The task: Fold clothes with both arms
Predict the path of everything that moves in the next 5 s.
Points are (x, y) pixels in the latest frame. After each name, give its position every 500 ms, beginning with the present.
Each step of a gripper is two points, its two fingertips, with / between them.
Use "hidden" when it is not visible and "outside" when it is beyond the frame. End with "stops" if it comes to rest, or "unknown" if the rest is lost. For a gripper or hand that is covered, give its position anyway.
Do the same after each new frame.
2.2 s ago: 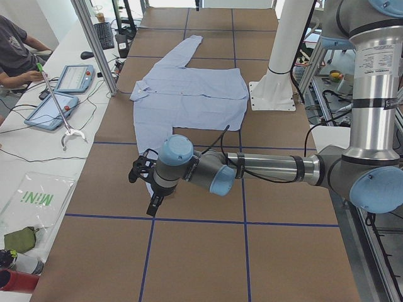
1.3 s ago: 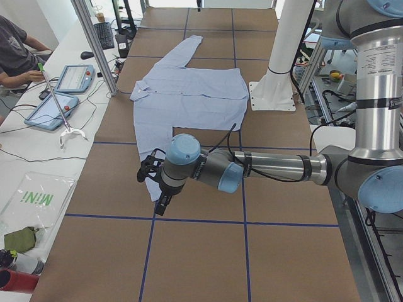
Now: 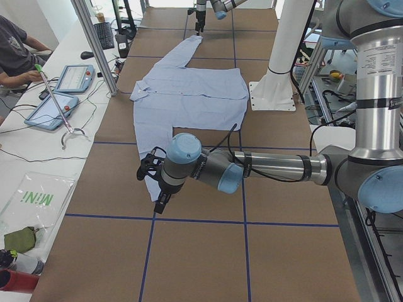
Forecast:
robot's left gripper: (159, 209)/(169, 188) (159, 209)/(169, 188) (159, 208)/(169, 187) (159, 208)/(169, 187) (159, 206)/(170, 185) (158, 201)/(170, 181) (159, 201)/(170, 181) (158, 200)/(170, 181) (158, 200)/(170, 180) (158, 193)/(166, 174) (155, 193)/(159, 174)
robot's right gripper: (199, 36)/(202, 33) (199, 39)/(202, 36) (200, 39)/(203, 37) (202, 38)/(203, 38) (193, 37)/(193, 37) (176, 48)/(176, 48) (171, 75)/(171, 74) (168, 88)/(168, 88) (168, 91)/(168, 91) (165, 93)/(171, 91) (160, 82)/(169, 81)

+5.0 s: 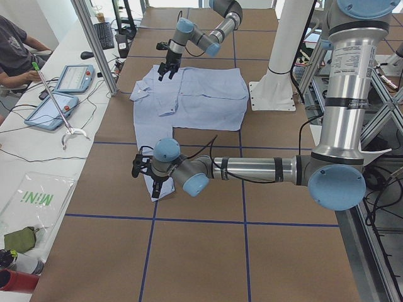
light blue shirt: (184, 109) (184, 109) (184, 109) (184, 108) (184, 108) (185, 105) (187, 102) (189, 99) stops
robot's left gripper: (155, 194)/(159, 174) (164, 196)/(166, 178) (167, 195)/(168, 181) (168, 195)/(169, 184) (168, 185)/(168, 185) (158, 157)/(158, 157) (157, 111)/(157, 111) (175, 83)/(175, 82) (179, 76)/(179, 75) (181, 76)/(180, 74) (181, 73)/(178, 65)
robot's right gripper: (161, 81)/(170, 79) (170, 62)/(178, 61) (171, 55)/(178, 53) (172, 53)/(179, 50) (173, 55)/(180, 52) (171, 51)/(178, 49) (172, 41)/(178, 38) (176, 34)/(181, 31) stops

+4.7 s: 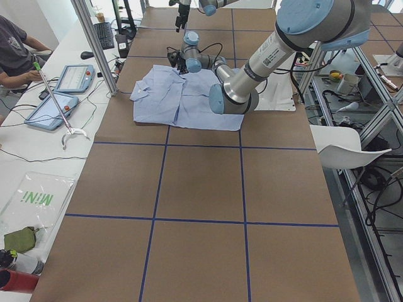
robot's left gripper: (180, 74)/(179, 71) (182, 74)/(179, 66) (188, 87)/(188, 79) (191, 100)/(192, 92) (190, 106)/(191, 96) (190, 106)/(191, 96) (190, 107)/(191, 97) (190, 108)/(191, 98) (204, 118)/(202, 108) (230, 127)/(226, 117) (237, 132)/(233, 124)
robot's right gripper: (178, 33)/(183, 30) (179, 33)/(185, 31) (195, 51)/(201, 48) (224, 67)/(231, 63) (235, 72)/(242, 68) (236, 73)/(242, 69) (236, 73)/(240, 70) (237, 70)/(237, 70) stops

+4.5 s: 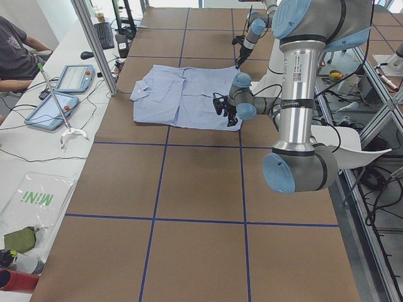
light blue shirt: (190, 97) (190, 97) (190, 97) (190, 97) (190, 96) (190, 95) (190, 94) (188, 94) (184, 94) (177, 93) (172, 93)
robot's left gripper: (228, 126)/(225, 117) (237, 131)/(233, 124) (238, 132)/(235, 125) (240, 132)/(237, 126) (238, 130)/(238, 130) (239, 122)/(239, 122) (244, 111)/(244, 111) (240, 102)/(240, 102) (218, 100)/(218, 100) (198, 96)/(198, 96) (178, 101)/(178, 101)
robot's right gripper: (237, 69)/(237, 69) (237, 69)/(237, 69) (237, 69)/(237, 69) (237, 69)/(237, 69) (237, 69)/(237, 69) (237, 68)/(237, 68) (237, 64)/(237, 64) (233, 59)/(234, 59) (219, 52)/(219, 52) (205, 41)/(205, 41) (190, 43)/(190, 43)

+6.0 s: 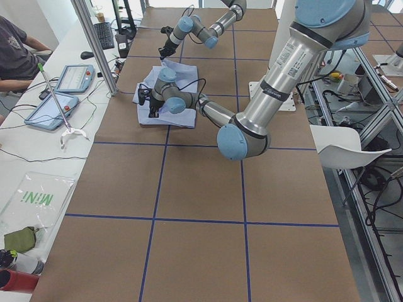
light blue shirt: (167, 95) (166, 97) (165, 98) (165, 98) (165, 98) (165, 98) (165, 98) (171, 95) (186, 89) (200, 82) (210, 83)
robot's left gripper: (151, 117)/(151, 117) (143, 122)/(143, 122) (138, 124)/(137, 120) (136, 118)/(136, 111) (140, 117)/(140, 110) (141, 118)/(141, 112) (141, 118)/(140, 112) (141, 119)/(140, 112) (141, 118)/(140, 111) (143, 115)/(142, 108) (165, 104)/(164, 97)
robot's right gripper: (162, 60)/(162, 60) (158, 65)/(159, 65) (155, 64)/(157, 64) (155, 61)/(165, 61) (177, 63)/(186, 62) (187, 67)/(196, 66) (188, 69)/(197, 68) (192, 70)/(194, 70) (203, 62)/(203, 62) (240, 54)/(241, 54) (255, 51)/(259, 48)

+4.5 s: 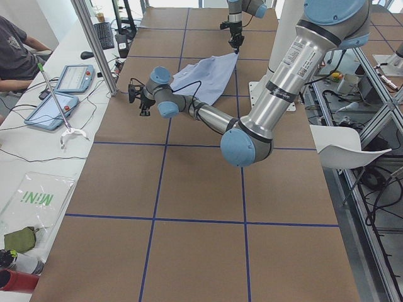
light blue shirt: (200, 82) (209, 83) (217, 83) (217, 83) (217, 83) (213, 85) (205, 88) (196, 92) (192, 94) stops
robot's left gripper: (142, 116)/(142, 109) (162, 105)/(161, 98) (193, 105)/(191, 97) (205, 113)/(202, 106) (207, 115)/(204, 108) (204, 112)/(204, 111) (190, 111)/(190, 111) (158, 107)/(158, 107) (147, 105)/(147, 101) (155, 108)/(154, 100) (155, 108)/(155, 101)
robot's right gripper: (237, 55)/(237, 55) (255, 52)/(259, 48) (221, 47)/(231, 44) (195, 49)/(205, 48) (191, 50)/(200, 49) (191, 51)/(201, 50) (192, 51)/(201, 50) (192, 52)/(202, 51) (198, 61)/(206, 59) (211, 74)/(219, 72) (224, 81)/(231, 78)

